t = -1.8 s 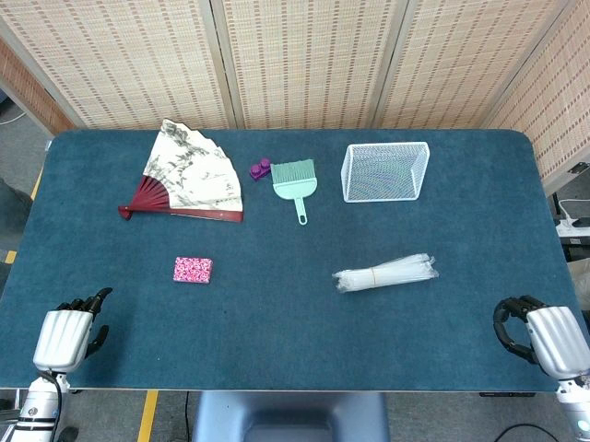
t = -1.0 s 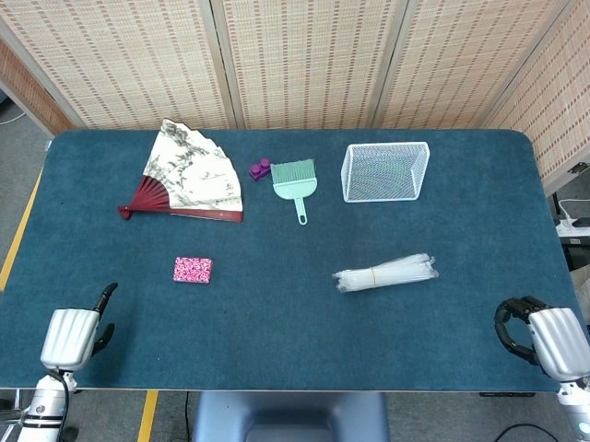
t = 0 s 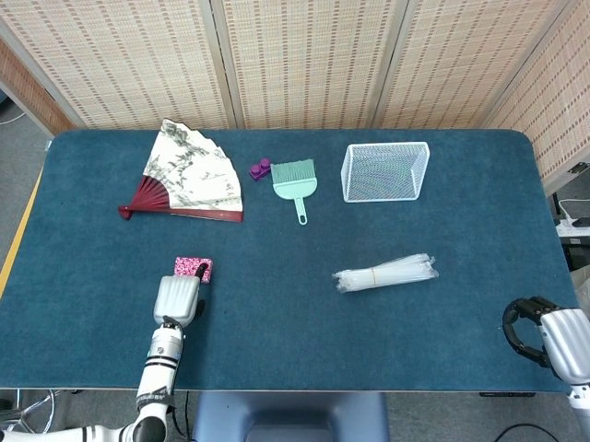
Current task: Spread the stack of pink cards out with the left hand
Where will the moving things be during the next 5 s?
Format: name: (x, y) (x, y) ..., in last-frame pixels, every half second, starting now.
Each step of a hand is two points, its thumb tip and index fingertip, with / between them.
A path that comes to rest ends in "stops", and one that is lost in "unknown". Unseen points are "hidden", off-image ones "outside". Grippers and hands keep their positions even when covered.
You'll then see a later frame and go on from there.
pink patterned card packet: (193, 269) (193, 269) (193, 269) (193, 269) (193, 269) (193, 269) (194, 269) (191, 268) (161, 264) (131, 267) (129, 270)
left robot hand: (202, 301)/(206, 264) (198, 291)/(199, 258) (194, 283)/(194, 254) (193, 283)/(193, 252) (192, 283)/(191, 252) (193, 283)/(193, 252) (195, 283)/(196, 253) (191, 281)/(193, 252) (160, 278)/(163, 248) (131, 280)/(132, 250) (133, 285)/(135, 251)

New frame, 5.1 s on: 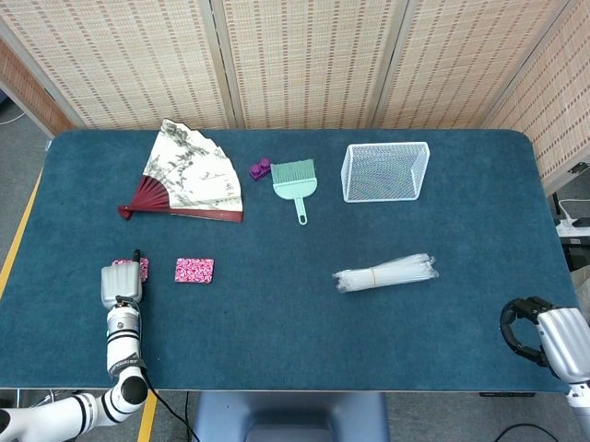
pink patterned card packet: (194, 270) (194, 270) (194, 270) (194, 270) (194, 270) (194, 270) (195, 270) (196, 271) (194, 272) (187, 273) (147, 297)
left robot hand: (136, 285)/(137, 250) (181, 292)/(184, 254) (194, 288)/(199, 252) (191, 284)/(195, 252) (192, 284)/(195, 252) (190, 284)/(193, 253) (191, 284)/(194, 254) (194, 284)/(197, 253) (192, 284)/(196, 253) (186, 285)/(190, 254) (144, 310)/(147, 278)

